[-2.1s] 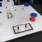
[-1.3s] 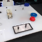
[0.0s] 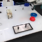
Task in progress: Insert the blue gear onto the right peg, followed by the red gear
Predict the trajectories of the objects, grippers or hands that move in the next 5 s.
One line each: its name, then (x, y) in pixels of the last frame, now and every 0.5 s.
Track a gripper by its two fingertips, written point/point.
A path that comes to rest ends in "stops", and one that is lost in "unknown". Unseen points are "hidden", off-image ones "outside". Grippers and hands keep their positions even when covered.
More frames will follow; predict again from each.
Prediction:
blue gear: (34, 15) (34, 15) (34, 15) (34, 15) (34, 15) (34, 15) (35, 14) (34, 14) (31, 16) (29, 17) (27, 19)
robot gripper with green pads: (34, 10)/(41, 8) (32, 15)/(40, 13) (32, 15)/(39, 14) (30, 16)/(38, 14) (30, 15)/(38, 14) (31, 15)/(38, 14) (32, 15)/(38, 14) (31, 15)/(37, 14) (28, 17)/(35, 16) (25, 19)/(32, 17) (23, 21)/(31, 19)

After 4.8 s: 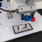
blue gear: (27, 18) (27, 21) (26, 22) (26, 23) (26, 23) (26, 23) (27, 23) (27, 23) (27, 23) (27, 23) (28, 22)
robot gripper with green pads: (23, 20)/(31, 18) (23, 23)/(31, 21) (22, 24)/(30, 23) (22, 24)/(30, 23) (22, 25)/(30, 23) (22, 25)/(30, 23) (22, 25)/(31, 23) (22, 25)/(31, 23) (23, 25)/(31, 23) (23, 25)/(31, 23) (24, 24)/(32, 23)

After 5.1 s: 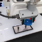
blue gear: (28, 22) (27, 23) (26, 24) (26, 26) (26, 27) stops
robot gripper with green pads: (24, 24)/(32, 22) (23, 25)/(31, 23) (22, 26)/(30, 24) (22, 27)/(30, 25) (22, 27)/(31, 26) (22, 25)/(34, 22) (25, 21)/(36, 18) (28, 18)/(38, 16) (30, 18)/(39, 16) (29, 20)/(38, 18) (29, 20)/(38, 19)

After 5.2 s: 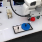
red gear: (33, 19) (34, 19) (36, 16) (36, 15) (33, 17) (30, 19) (28, 23) (28, 23) (27, 23) (27, 24) (27, 24)
robot gripper with green pads: (30, 20)/(37, 19) (32, 20)/(37, 19) (33, 18)/(38, 16) (33, 17)/(38, 15) (30, 19)/(35, 17) (27, 21)/(33, 20) (25, 25)/(31, 23) (24, 25)/(31, 24) (24, 25)/(30, 24) (24, 25)/(30, 24) (24, 25)/(30, 24)

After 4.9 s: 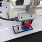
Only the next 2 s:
red gear: (27, 24) (27, 24) (27, 22) (27, 25) (26, 25)
robot gripper with green pads: (24, 25)/(30, 24) (24, 25)/(30, 24) (24, 24)/(30, 23) (24, 26)/(30, 25) (23, 27)/(30, 25)

